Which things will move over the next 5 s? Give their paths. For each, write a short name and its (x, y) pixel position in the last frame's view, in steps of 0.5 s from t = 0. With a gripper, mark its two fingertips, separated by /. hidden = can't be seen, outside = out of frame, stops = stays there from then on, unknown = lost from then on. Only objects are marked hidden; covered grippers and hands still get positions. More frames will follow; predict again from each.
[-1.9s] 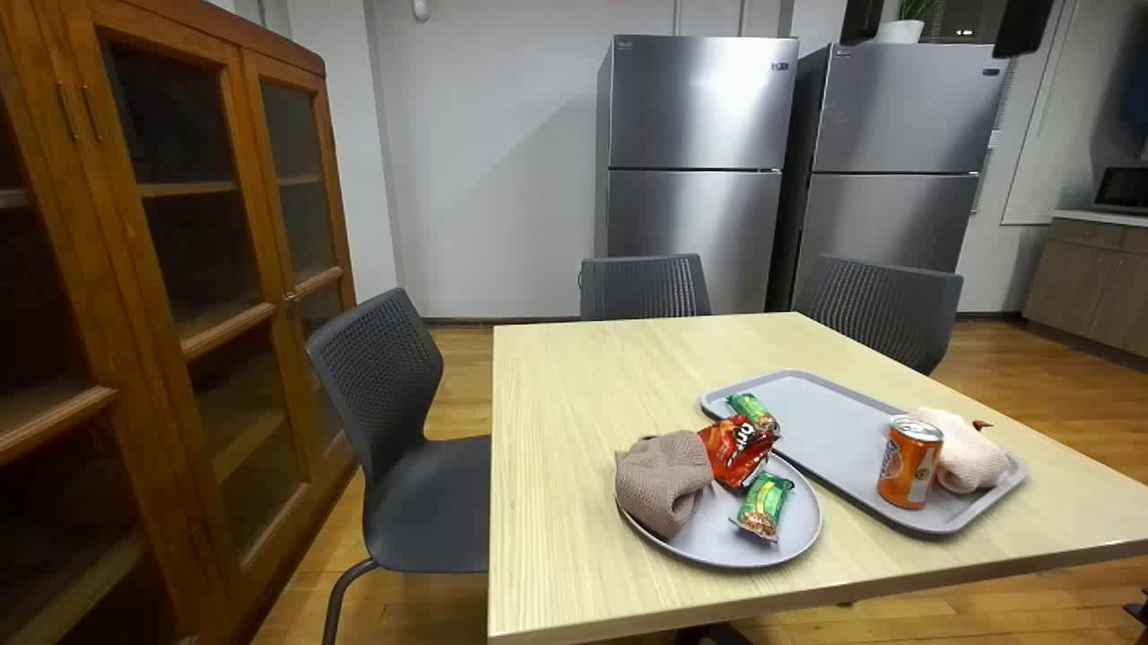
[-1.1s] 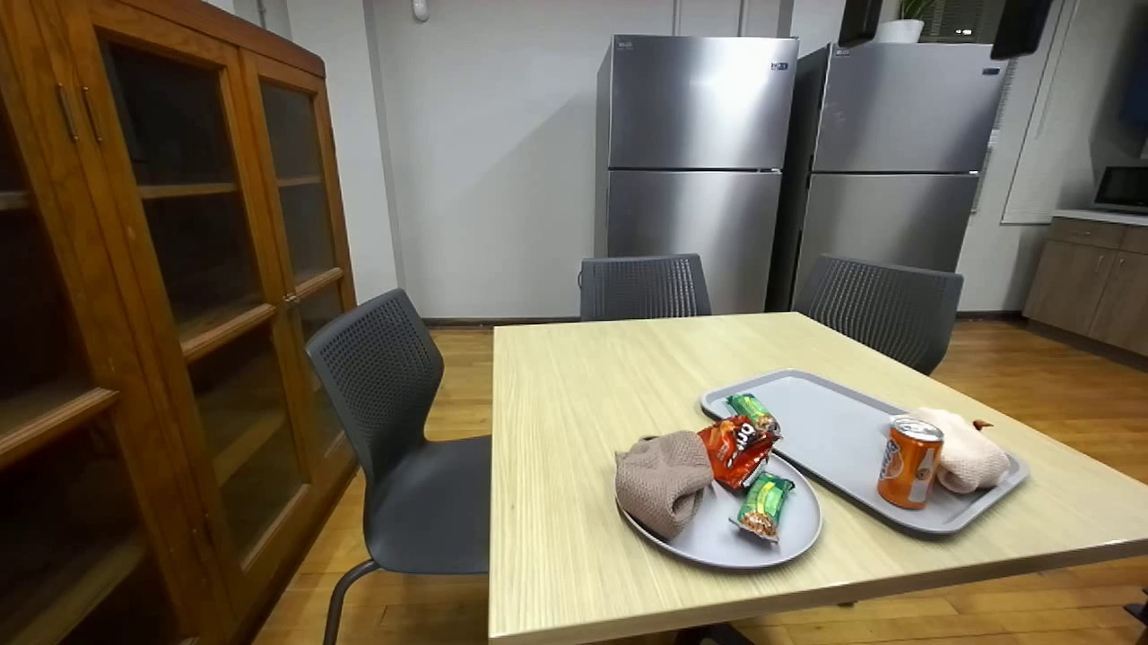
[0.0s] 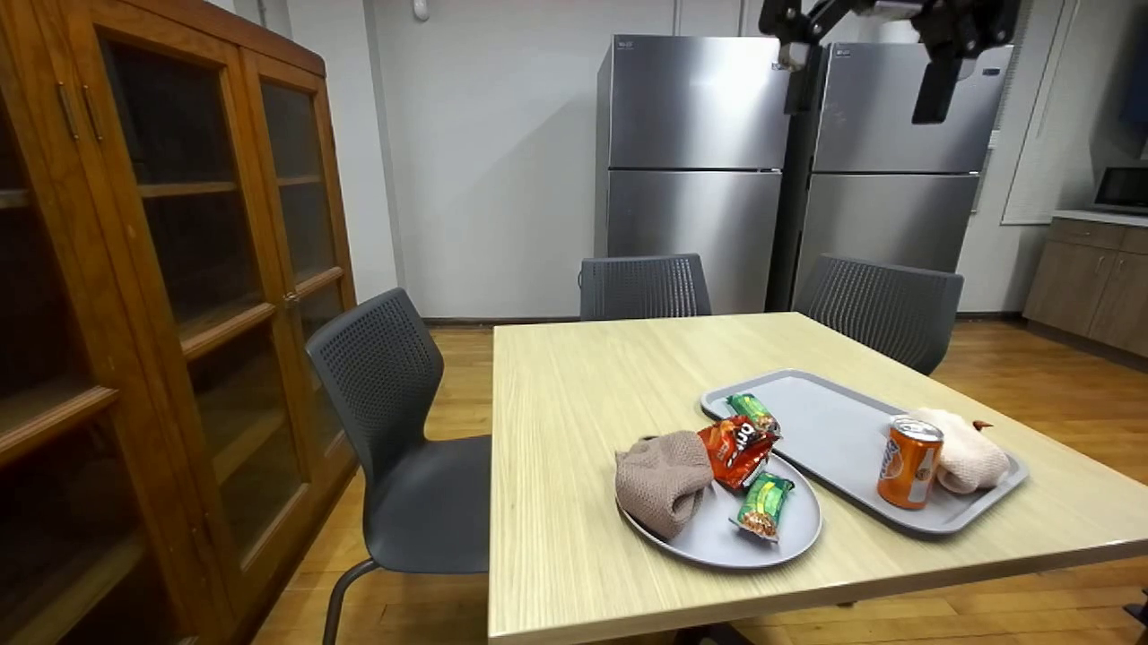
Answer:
gripper: (918, 122)/(803, 113) (847, 206)/(760, 199) (824, 246)/(754, 248) (808, 267)/(749, 275) (803, 268)/(745, 276) (802, 273)/(744, 282) (781, 309)/(725, 320) (767, 348)/(710, 358) (770, 378)/(712, 386) (773, 397)/(715, 402) (774, 411)/(716, 416)

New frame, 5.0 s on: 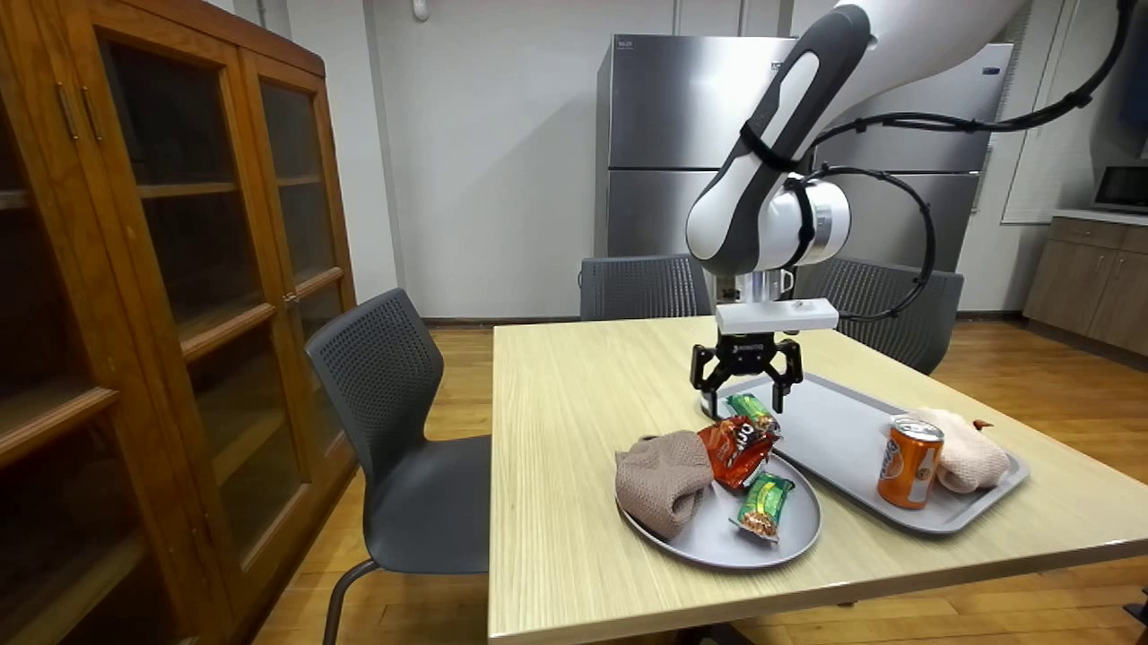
red chip bag: (735, 450) (736, 451) (737, 451) (735, 443) (715, 408) (695, 381) (683, 383) (681, 395) (680, 405) stops
gripper: (774, 411)/(716, 416) (767, 421)/(719, 426) (750, 429)/(736, 430) (742, 428)/(741, 428) (719, 383)/(718, 383) (702, 357)/(702, 357) (690, 365)/(690, 365) (687, 377)/(684, 378) (694, 345)/(664, 347) (705, 335)/(654, 338) (712, 362)/(656, 367)

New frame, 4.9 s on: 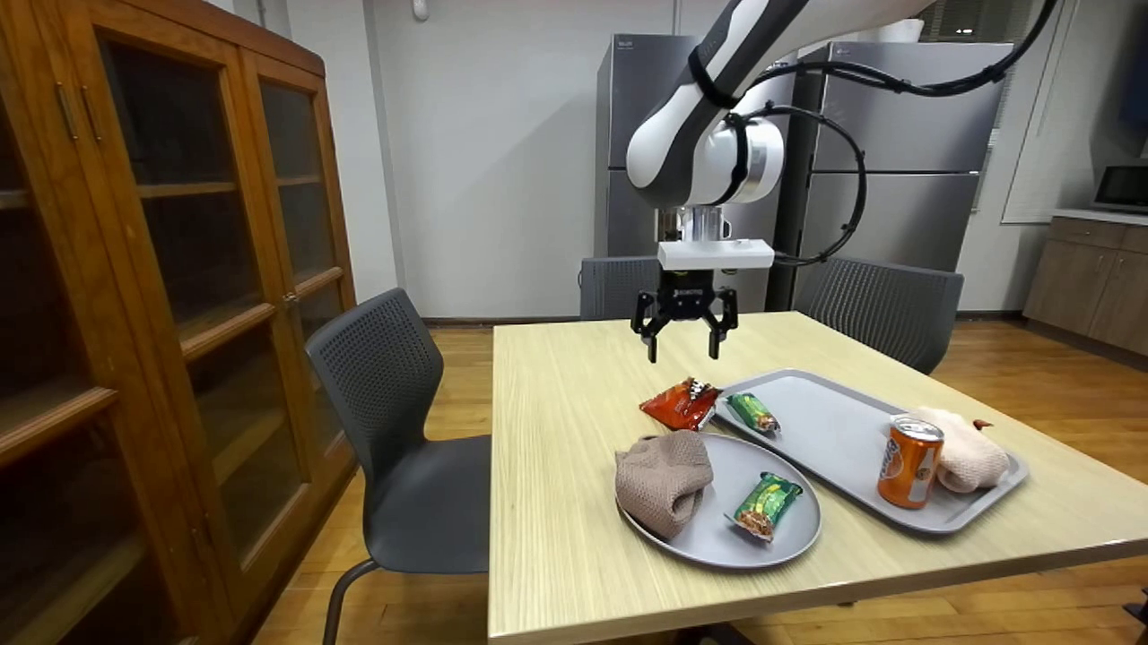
brown knitted cloth: (662, 480) (662, 480) (662, 480) (662, 480) (662, 480) (662, 480) (662, 480) (661, 483) (660, 486) (660, 476) (626, 434)
gripper: (711, 358)/(656, 362) (715, 367)/(659, 373) (716, 379)/(657, 384) (707, 411)/(645, 409) (706, 434)/(644, 428) (709, 455)/(646, 449) (711, 463)/(647, 456) (695, 469)/(662, 465) (682, 469)/(675, 468) (675, 450)/(668, 449) (647, 389)/(640, 388)

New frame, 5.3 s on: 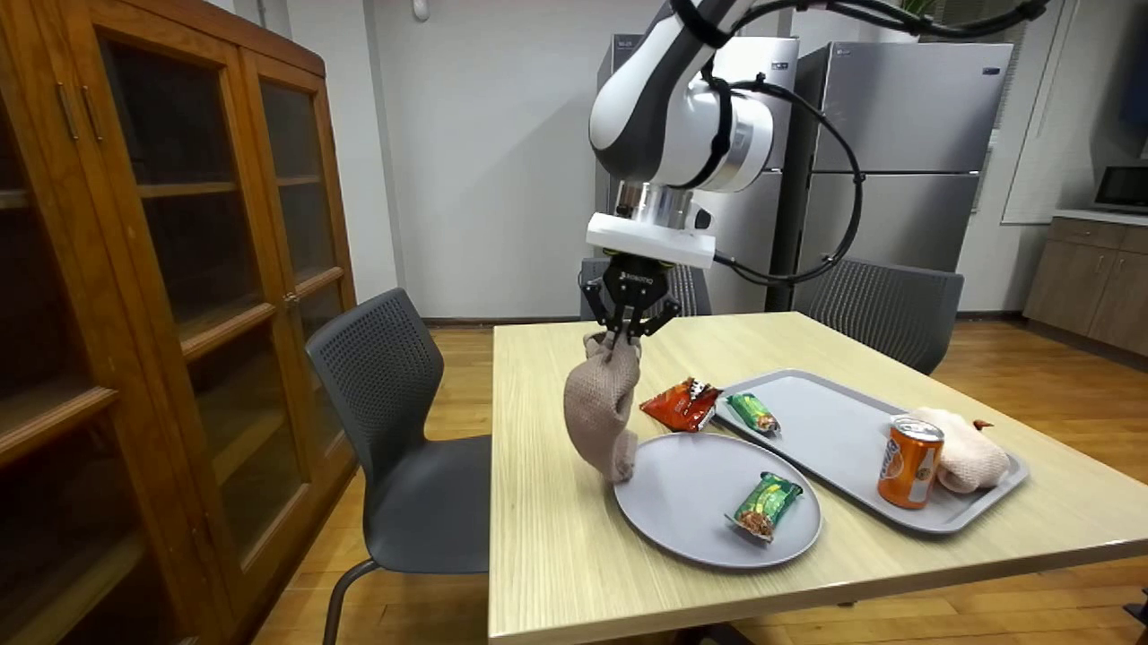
brown knitted cloth: (601, 405) (585, 393) (573, 391) (568, 407) (567, 419) (566, 427) (565, 435) (566, 444) (567, 454) stops
gripper: (623, 360)/(616, 358) (603, 335)/(596, 333) (596, 345)/(590, 343) (594, 368)/(589, 366) (593, 385)/(588, 384) (595, 398)/(589, 397) (600, 400)/(579, 394) (611, 387)/(559, 373) (620, 376)/(563, 362) (660, 371)/(599, 357) (700, 382)/(638, 363)

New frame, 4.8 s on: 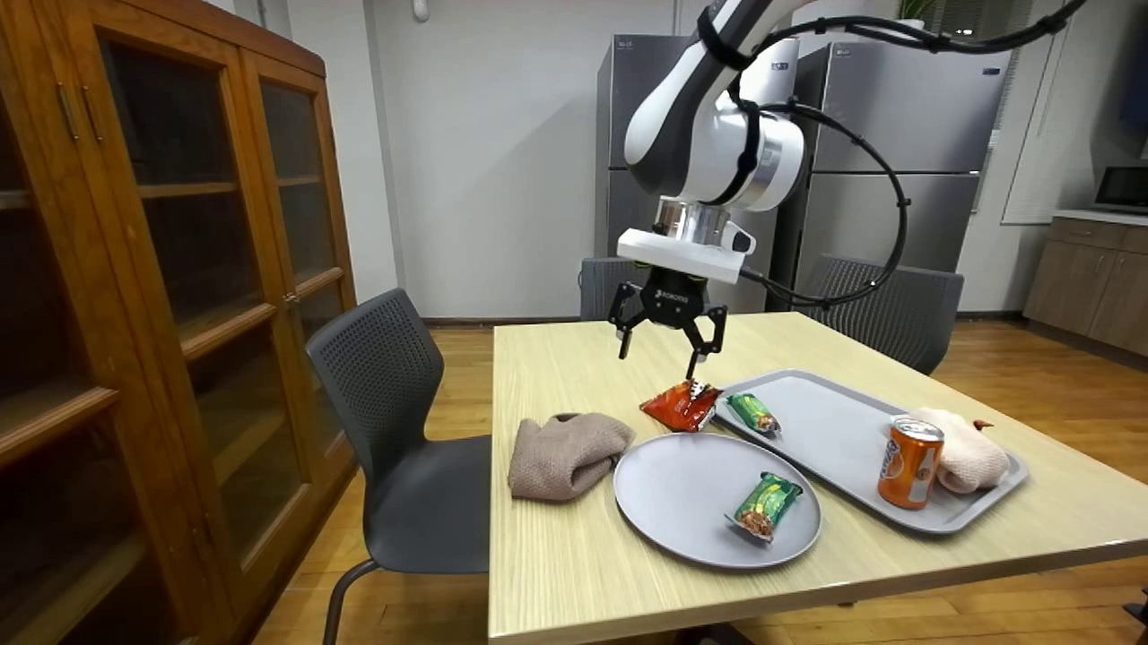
green granola bar: (766, 507) (766, 507) (766, 507) (766, 507) (766, 507) (766, 507) (766, 507) (764, 507) (759, 507) (749, 500) (730, 480)
gripper: (686, 377)/(625, 359) (717, 391)/(653, 370) (721, 392)/(656, 371) (754, 405)/(689, 385) (769, 441)/(702, 421) (776, 479)/(708, 461) (787, 491)/(717, 474) (792, 502)/(722, 485) (783, 507)/(728, 493) (766, 507)/(738, 500) (750, 482)/(722, 476)

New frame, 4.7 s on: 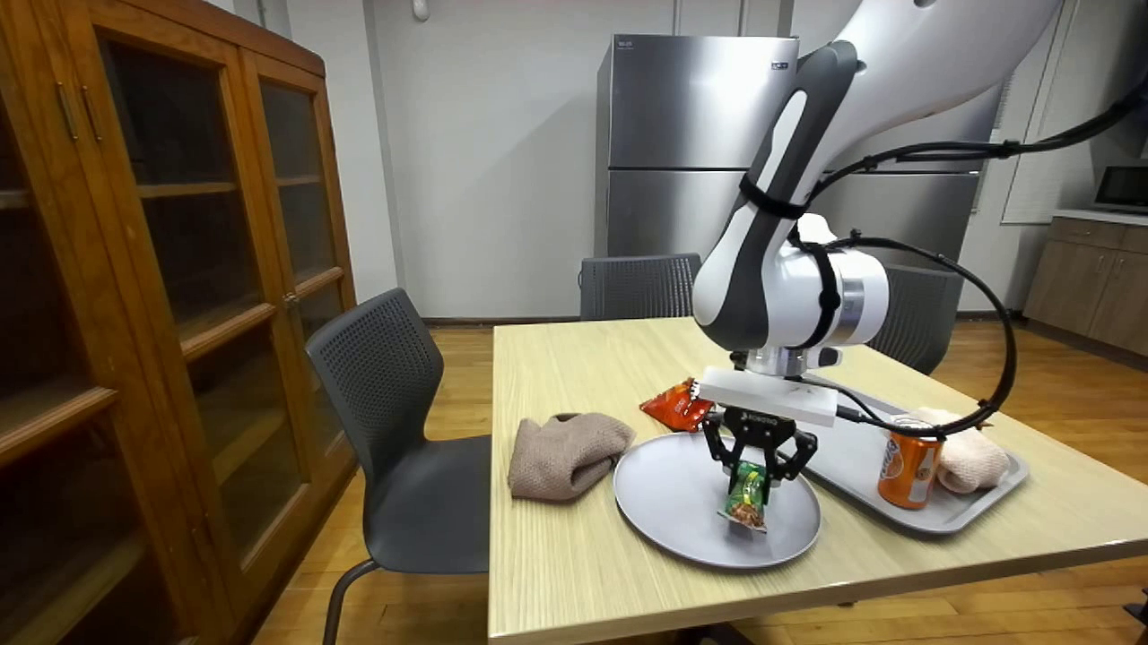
green granola bar: (746, 496) (716, 466) (661, 482) (608, 503) (580, 525) (568, 538) (573, 554) stops
gripper: (763, 500)/(735, 493) (729, 472)/(701, 467) (670, 482)/(641, 479) (616, 502)/(586, 501) (590, 523)/(559, 524) (579, 539)/(548, 540) (590, 529)/(532, 532) (606, 488)/(531, 490) (630, 449)/(558, 447) (668, 421)/(598, 416) (715, 401)/(645, 392)

